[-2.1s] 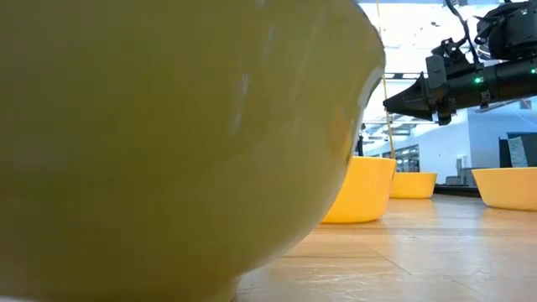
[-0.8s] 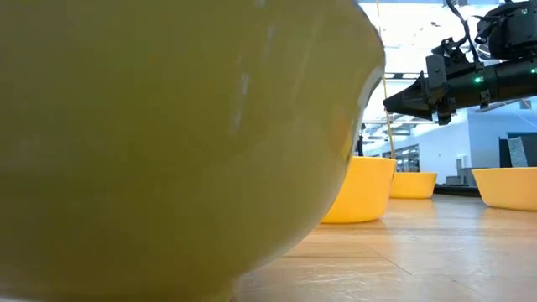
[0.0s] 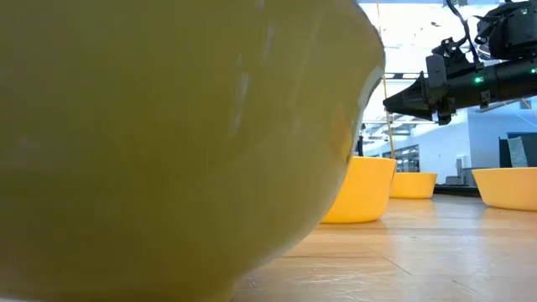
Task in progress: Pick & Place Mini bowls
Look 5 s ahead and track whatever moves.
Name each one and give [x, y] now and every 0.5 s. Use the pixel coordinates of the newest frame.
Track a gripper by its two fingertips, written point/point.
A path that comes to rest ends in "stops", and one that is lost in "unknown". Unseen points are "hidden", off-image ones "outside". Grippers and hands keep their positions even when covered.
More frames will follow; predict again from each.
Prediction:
black robot gripper: [383, 102]/[387, 109] [383, 102]/[387, 109] [383, 102]/[387, 109] [383, 105]/[386, 110] [383, 107]/[386, 111] [383, 106]/[386, 111] [383, 105]/[387, 113] [383, 105]/[387, 113] [383, 105]/[387, 113] [383, 93]/[384, 103] [373, 69]/[371, 83]

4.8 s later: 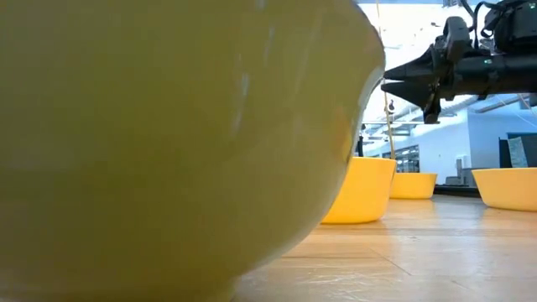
black robot gripper: [383, 75]/[381, 87] [358, 59]/[357, 77] [333, 44]/[333, 67] [315, 46]/[317, 73] [309, 63]/[314, 92] [316, 84]/[323, 111] [323, 105]/[331, 130] [327, 113]/[331, 124] [337, 99]/[341, 107] [345, 85]/[349, 92] [351, 107]/[355, 111]

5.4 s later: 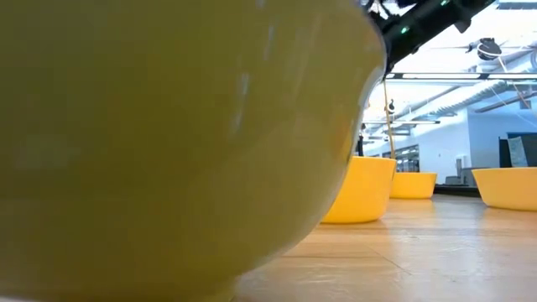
black robot gripper: [333, 100]/[337, 104] [313, 107]/[318, 111] [294, 113]/[298, 117] [289, 122]/[294, 126] [281, 134]/[292, 139] [281, 134]/[295, 139] [332, 138]/[342, 140] [383, 141]/[389, 142] [394, 169]/[401, 169] [402, 185]/[419, 177] [398, 179]/[404, 174]

